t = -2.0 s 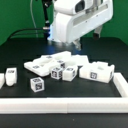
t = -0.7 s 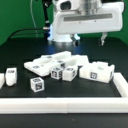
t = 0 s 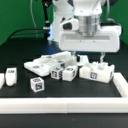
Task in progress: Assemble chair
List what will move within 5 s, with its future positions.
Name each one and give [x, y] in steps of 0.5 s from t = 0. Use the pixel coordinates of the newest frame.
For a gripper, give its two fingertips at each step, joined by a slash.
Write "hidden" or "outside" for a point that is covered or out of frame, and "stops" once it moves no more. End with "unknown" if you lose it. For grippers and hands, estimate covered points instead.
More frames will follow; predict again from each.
white chair seat: [97, 72] [97, 72] [97, 71] [95, 70] [100, 68] [101, 73] [98, 76] [103, 85] [106, 92] [105, 91] [104, 91]
gripper: [79, 59]/[98, 60] [78, 69]/[96, 69] [83, 70]/[91, 70] [80, 70]/[81, 70] [83, 68]/[84, 68] [79, 76]/[80, 76] [80, 79]/[81, 79] [85, 92]/[86, 92] [86, 96]/[87, 96] [86, 96]/[87, 96] [71, 78]/[89, 76]

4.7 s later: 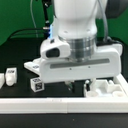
white chair leg: [70, 74] [70, 74] [70, 74] [70, 74] [71, 72] [73, 70] [77, 67] [90, 63] [104, 58] [108, 61] [116, 67]
gripper: [81, 94]/[85, 94] [68, 72]/[89, 69] [64, 70]/[85, 67] [58, 73]/[80, 71] [59, 75]/[79, 74] [64, 74]/[76, 74] [69, 65]/[79, 64] [79, 59]/[90, 58] [100, 52]/[111, 51] [101, 53]/[112, 52] [110, 59]/[122, 58]

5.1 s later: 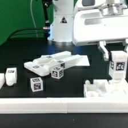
white chair leg: [118, 68] [121, 76] [121, 76] [122, 77] [122, 78] [121, 80] [121, 81] stops
gripper: [111, 59]/[122, 58] [116, 67]/[127, 66] [115, 68]/[126, 68] [115, 69]/[126, 68] [117, 70]/[127, 69] [115, 72]/[126, 72] [112, 73]/outside [111, 77]/outside [107, 76]/outside [114, 75]/[127, 74] [117, 74]/outside

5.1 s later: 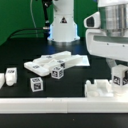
gripper: [118, 75]/[127, 77] [117, 75]/outside [110, 77]/outside [113, 77]/outside [117, 76]/outside [116, 75]/[125, 78] [112, 74]/outside [109, 76]/outside [112, 77]/outside [117, 76]/outside [117, 75]/[125, 79]

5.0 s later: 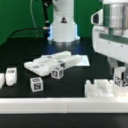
gripper: [117, 75]/[125, 79] [115, 74]/[126, 80] [111, 74]/outside [109, 77]/outside [116, 76]/outside [122, 75]/outside [123, 76]/outside [113, 75]/outside [108, 78]/outside [116, 78]/[127, 80] [117, 77]/[124, 81]

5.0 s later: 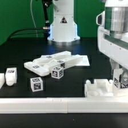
gripper: [117, 77]/[124, 81] [118, 77]/[121, 82] [115, 73]/outside [107, 78]/outside [116, 78]/[127, 80] [117, 77]/[122, 81] [118, 76]/[119, 81] [115, 75]/outside [106, 78]/outside [113, 79]/[126, 81] [119, 78]/[125, 82]

